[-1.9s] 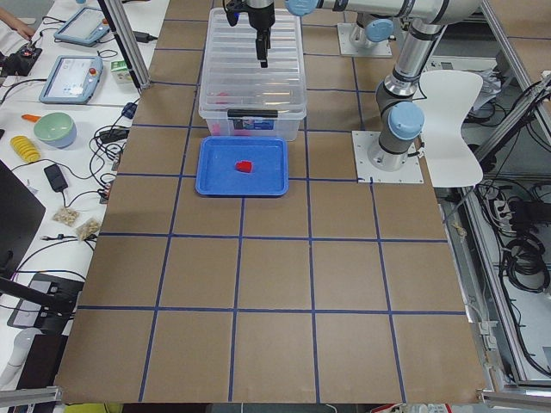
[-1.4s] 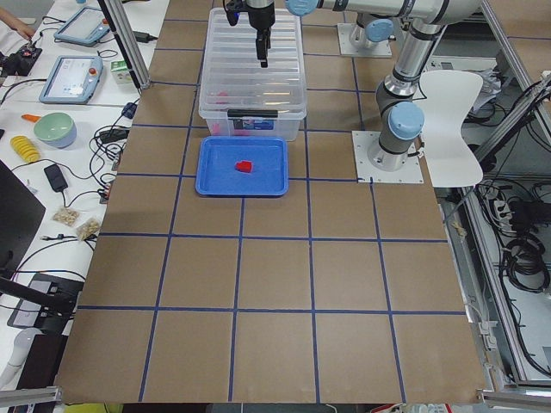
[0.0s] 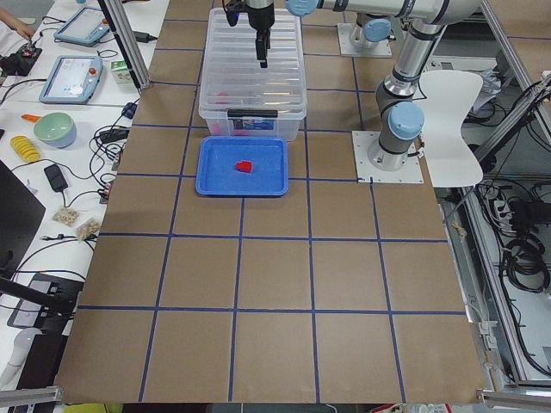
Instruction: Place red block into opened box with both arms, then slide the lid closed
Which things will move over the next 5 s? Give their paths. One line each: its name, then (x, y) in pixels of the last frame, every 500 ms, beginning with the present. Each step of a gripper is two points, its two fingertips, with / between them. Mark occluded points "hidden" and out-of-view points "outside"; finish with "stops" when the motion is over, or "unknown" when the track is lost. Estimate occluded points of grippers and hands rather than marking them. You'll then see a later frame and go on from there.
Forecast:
clear plastic box lid: (253, 59) (253, 58) (253, 58) (253, 56) (254, 48) (254, 39) (255, 29) (255, 23) stops
robot's left gripper: (265, 68)/(267, 51) (264, 69)/(267, 52) (264, 69)/(267, 52) (263, 71)/(265, 53) (257, 88)/(258, 68) (252, 122)/(254, 101) (248, 149)/(253, 129) (247, 167)/(252, 147) (244, 174)/(249, 154) (242, 178)/(245, 158) (244, 177)/(246, 162)
robot's right gripper: outside (250, 10)/outside (251, 16)/(251, 5) (252, 18)/(252, 7) (251, 12)/(251, 1) (251, 4)/outside outside outside outside outside outside

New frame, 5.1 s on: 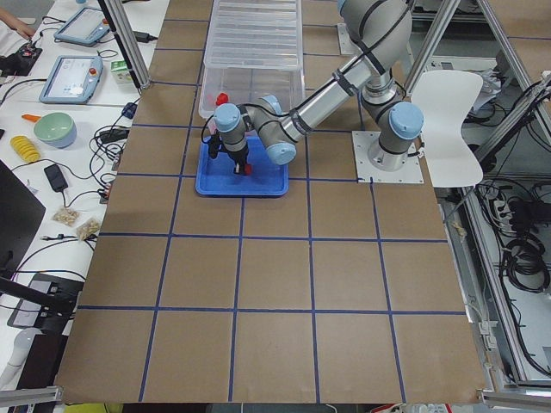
red block: (244, 168) (239, 144) (234, 121) (232, 101) (243, 96) (251, 93) hidden hidden hidden hidden hidden
robot's left gripper: (244, 175)/(246, 165) (235, 167)/(236, 159) (228, 136)/(229, 128) (235, 93)/(236, 86) (247, 86)/(247, 80) (254, 102)/(254, 96) (254, 111)/(254, 105) (253, 117)/(253, 111) (256, 118)/(256, 112) (257, 119)/(257, 112) (256, 120)/(256, 107)

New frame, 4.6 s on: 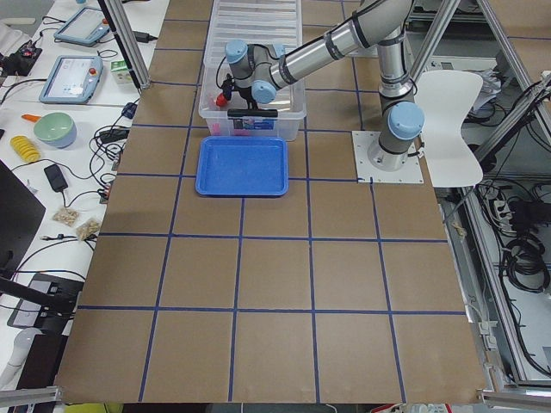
clear plastic box lid: (255, 22) (255, 22) (255, 22) (255, 22) (255, 22) (255, 22) (255, 22) (255, 22) (255, 23) (255, 28) (255, 36)
robot's left gripper: (257, 119)/(257, 112) (255, 119)/(255, 104) (249, 106)/(249, 89) (249, 86)/(249, 69) (259, 75)/(260, 58) (268, 77)/(268, 61) (270, 77)/(270, 61) (269, 78)/(269, 61) (269, 78)/(269, 60) (270, 74)/(269, 56) (269, 72)/(269, 54)

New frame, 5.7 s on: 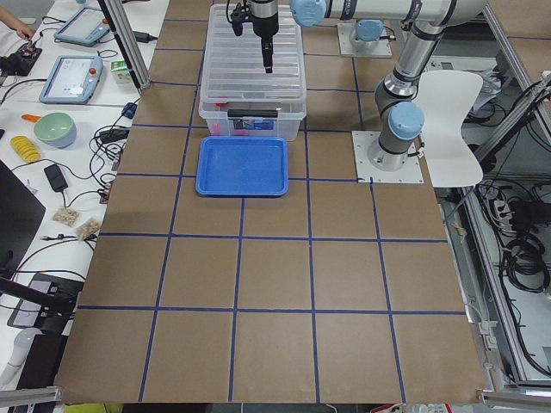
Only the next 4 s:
robot's right gripper: (254, 9)/outside (252, 14)/(253, 3) (248, 6)/outside outside outside outside stops

